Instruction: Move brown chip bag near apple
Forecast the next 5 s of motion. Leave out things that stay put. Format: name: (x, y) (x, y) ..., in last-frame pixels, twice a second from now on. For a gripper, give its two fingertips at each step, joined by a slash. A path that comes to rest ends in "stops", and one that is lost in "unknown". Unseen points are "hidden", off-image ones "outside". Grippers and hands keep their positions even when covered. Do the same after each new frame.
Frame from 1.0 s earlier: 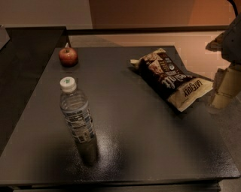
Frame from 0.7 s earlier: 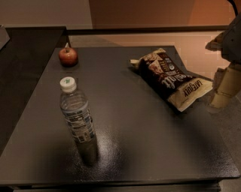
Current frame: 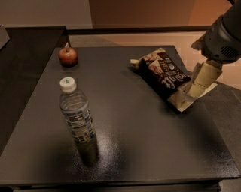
brown chip bag: (170, 79) (170, 79) (170, 79) (170, 79) (170, 79) (170, 77) (167, 74) (163, 70) (160, 66) (157, 67) (154, 67)
robot gripper: (189, 99)/(192, 46) (174, 92)/(180, 49) (159, 84)/(168, 51) (148, 79)/(159, 53) (142, 76)/(154, 54) (144, 72)/(152, 60) (144, 68)/(149, 60) (141, 64)/(147, 56) (139, 59)/(144, 53) (136, 63)/(141, 56) (133, 67)/(138, 60)

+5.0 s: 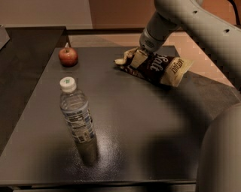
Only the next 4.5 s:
brown chip bag: (154, 67) (154, 67) (151, 68) (143, 62) (135, 57) (126, 52) (118, 49) (116, 47) (112, 50) (107, 54)
robot gripper: (133, 67)/(138, 60) (133, 66)/(138, 59) (132, 64)/(136, 58) (125, 58)/(129, 52) (118, 52)/(122, 46) (110, 47)/(113, 41) (102, 44)/(105, 39) (100, 42)/(103, 37) (99, 44)/(103, 36) (97, 54)/(104, 40)

